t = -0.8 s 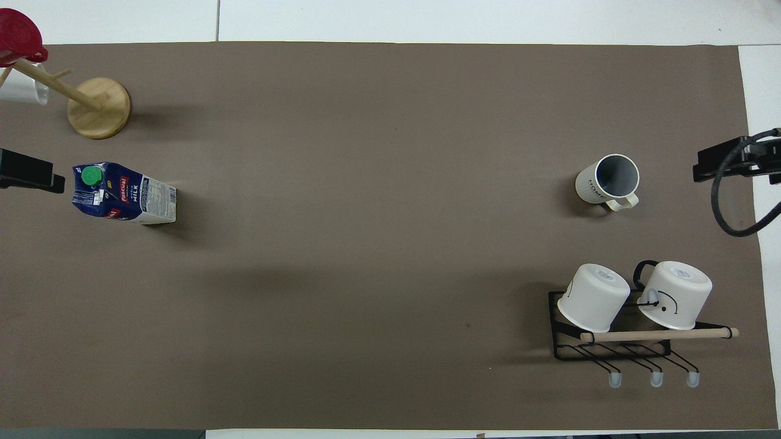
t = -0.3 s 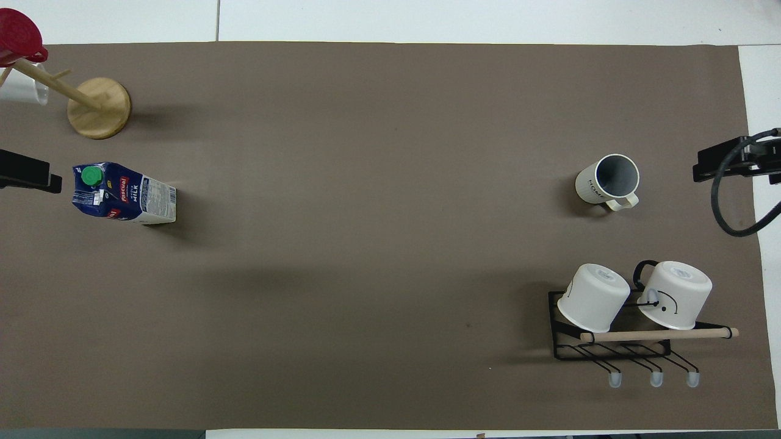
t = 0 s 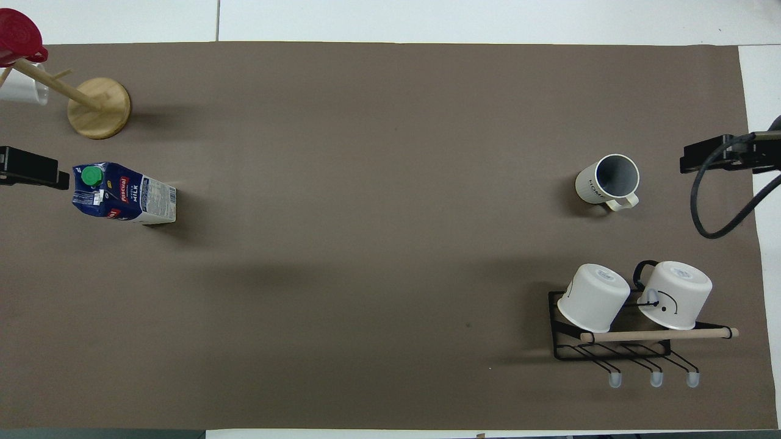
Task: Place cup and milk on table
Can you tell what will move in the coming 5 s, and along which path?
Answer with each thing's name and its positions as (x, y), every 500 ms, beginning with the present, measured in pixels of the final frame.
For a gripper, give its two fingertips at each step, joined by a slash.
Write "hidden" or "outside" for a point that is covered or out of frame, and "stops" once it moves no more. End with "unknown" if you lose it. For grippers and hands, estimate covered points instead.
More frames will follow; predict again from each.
blue milk carton: (124, 194) (124, 194) (124, 194) (124, 194) (124, 194) (124, 194) (125, 193) (116, 187) (112, 174) (169, 171) (274, 175)
white mug with gray interior: (608, 182) (608, 182) (608, 182) (608, 182) (608, 182) (605, 179) (586, 168) (517, 158) (438, 174) (415, 187) (407, 194)
robot's left gripper: (61, 180)/outside (70, 177)/(6, 180) (82, 172)/(20, 175) (104, 176)/(48, 179) (121, 175)/(71, 179) (129, 180)/(80, 185) (118, 182)/(93, 185) (109, 179)/(87, 182) (96, 160)/(71, 163) (161, 158)/(136, 162) (272, 162)/(249, 167)
robot's right gripper: (753, 164)/(685, 164) (701, 146)/(646, 158) (665, 147)/(619, 159) (650, 159)/(608, 174) (642, 160)/(609, 172) (630, 165)/(614, 170) (627, 156)/(625, 156) (533, 147)/(531, 147) (451, 167)/(449, 168) (434, 176)/(432, 177) (422, 185)/(421, 186)

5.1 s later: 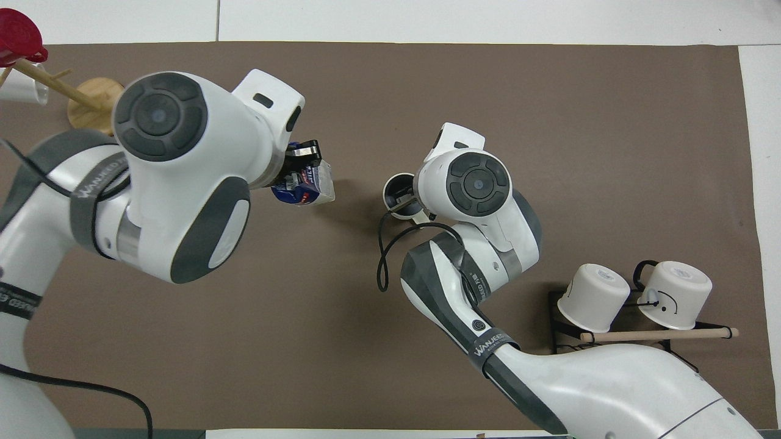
blue milk carton: (301, 176) (341, 176) (350, 182) (351, 191) stops
robot's left gripper: (298, 164)/(275, 170) (340, 163)/(319, 169) (354, 170)/(333, 175) (356, 182)/(335, 187) (362, 181)/(327, 189) (362, 169)/(310, 181) (281, 151)/(224, 163) (183, 146)/(123, 153) (126, 150)/(65, 158) (85, 162)/(22, 168) (74, 164)/(10, 168)
robot's right gripper: (424, 184)/(420, 186) (491, 142)/(451, 155) (573, 138)/(517, 140) (701, 156)/(636, 146) (772, 182)/(697, 174) (765, 181)/(691, 176) (769, 178)/(696, 179) (761, 181)/(690, 181) stops

